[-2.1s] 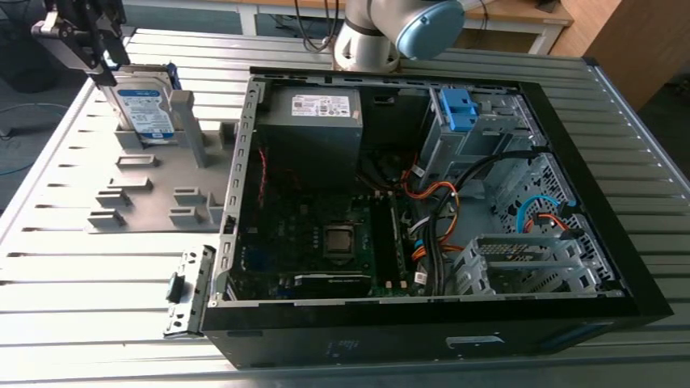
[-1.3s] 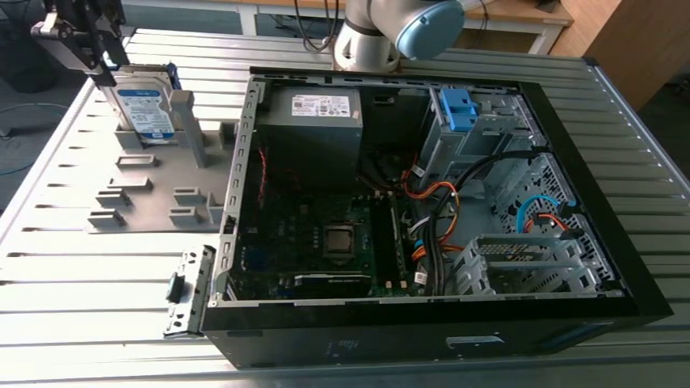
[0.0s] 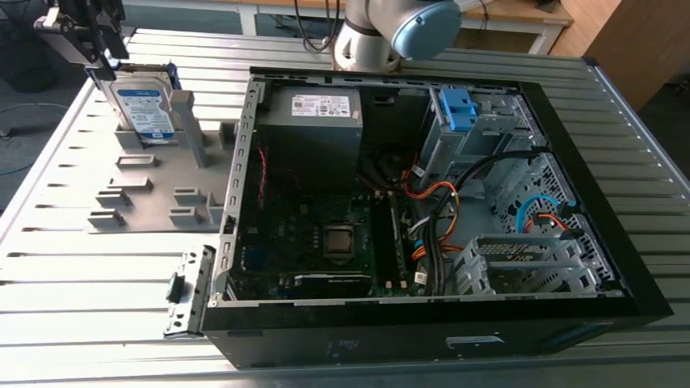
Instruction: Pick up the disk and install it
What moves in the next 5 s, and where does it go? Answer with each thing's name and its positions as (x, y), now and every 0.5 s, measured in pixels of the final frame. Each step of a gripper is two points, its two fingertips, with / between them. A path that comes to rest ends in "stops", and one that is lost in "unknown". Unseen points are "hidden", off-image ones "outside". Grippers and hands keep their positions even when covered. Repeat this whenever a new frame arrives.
gripper: (121, 58)/(108, 77) (121, 55)/(108, 74) (120, 56)/(107, 75) (121, 59)/(110, 78) (123, 64)/(113, 83) (128, 70)/(119, 89) (131, 75)/(122, 94) (133, 80)/(124, 98) stops

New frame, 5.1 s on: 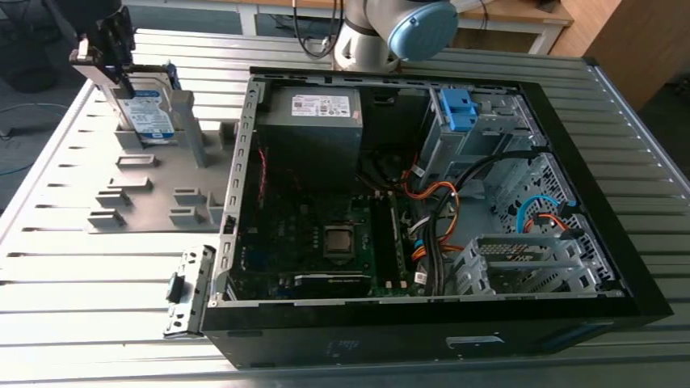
hard disk in blue caddy: (143, 105) (143, 105) (143, 104) (143, 103) (142, 99) (141, 95) (141, 91) (139, 87) (138, 84) (138, 81) (137, 79)
gripper: (132, 85)/(127, 96) (132, 85)/(127, 97) (133, 85)/(127, 97) (132, 84)/(127, 95) (130, 78)/(124, 89) (128, 73)/(122, 85) (126, 68)/(121, 80) (125, 65)/(119, 77) (124, 62)/(118, 74) (123, 59)/(117, 71) (122, 55)/(116, 68)

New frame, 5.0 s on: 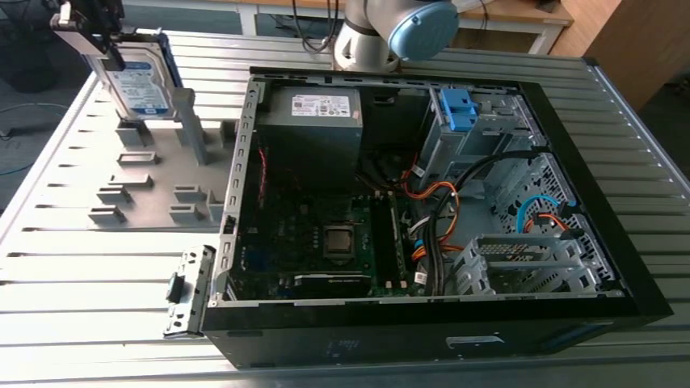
hard disk in blue caddy: (137, 79) (136, 76) (136, 74) (135, 72) (134, 70) (133, 68) (132, 65) (132, 62) (131, 59) (130, 56) (129, 53)
gripper: (122, 55)/(116, 68) (121, 53)/(115, 65) (120, 50)/(114, 63) (119, 48)/(113, 61) (119, 46)/(113, 58) (117, 43)/(111, 55) (116, 40)/(110, 52) (115, 37)/(109, 49) (114, 33)/(107, 46) (112, 30)/(106, 42) (111, 27)/(104, 39)

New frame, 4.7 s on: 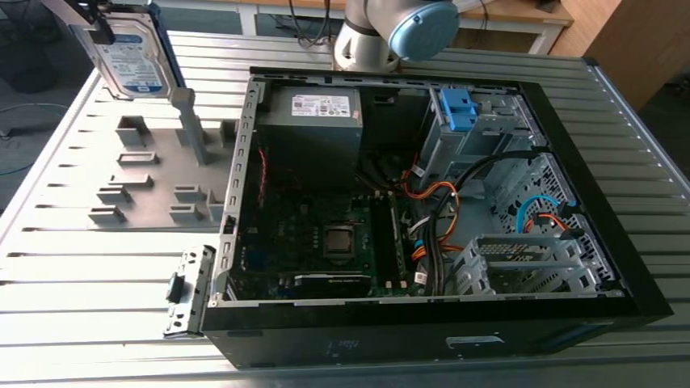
hard disk in blue caddy: (129, 55) (128, 52) (128, 48) (126, 44) (125, 41) (124, 38) (123, 35) (122, 31) (121, 28) (120, 25) (119, 21)
gripper: (112, 29)/(105, 41) (110, 25)/(104, 38) (109, 22)/(102, 34) (107, 18)/(101, 31) (106, 15)/(99, 27) (104, 11)/(97, 23) (103, 7)/(96, 20) (101, 4)/(95, 16) (100, 0)/(93, 13) outside/(91, 8) outside/(89, 4)

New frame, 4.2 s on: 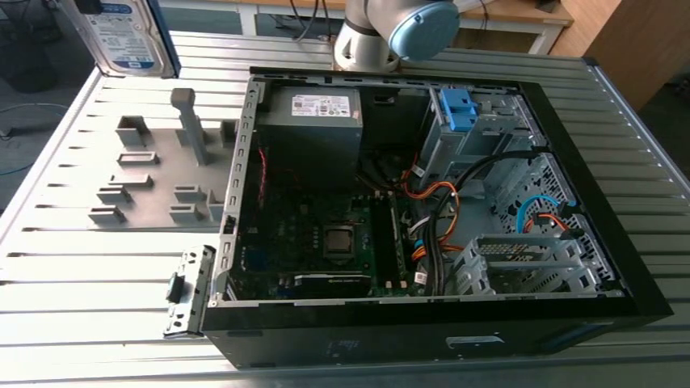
hard disk in blue caddy: (121, 27) (120, 24) (118, 20) (117, 17) (116, 13) (114, 10) (113, 7) (111, 3) stops
gripper: outside/(92, 11) outside/(90, 7) outside/(88, 3) outside outside outside outside outside outside outside outside

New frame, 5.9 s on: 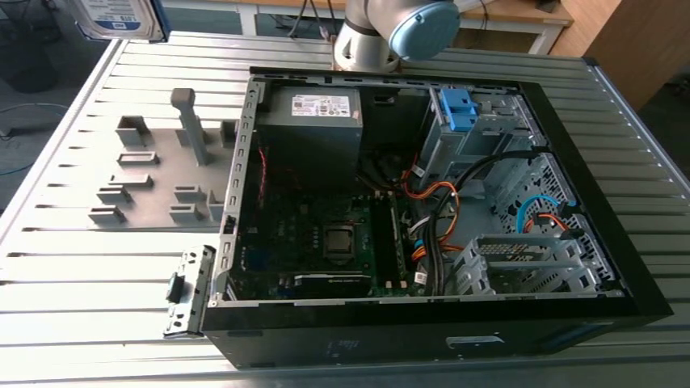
hard disk in blue caddy: (106, 0) (102, 0) (101, 0) (98, 0) (92, 0) (91, 0) (91, 0) (94, 0) (99, 0) (106, 0) (113, 0)

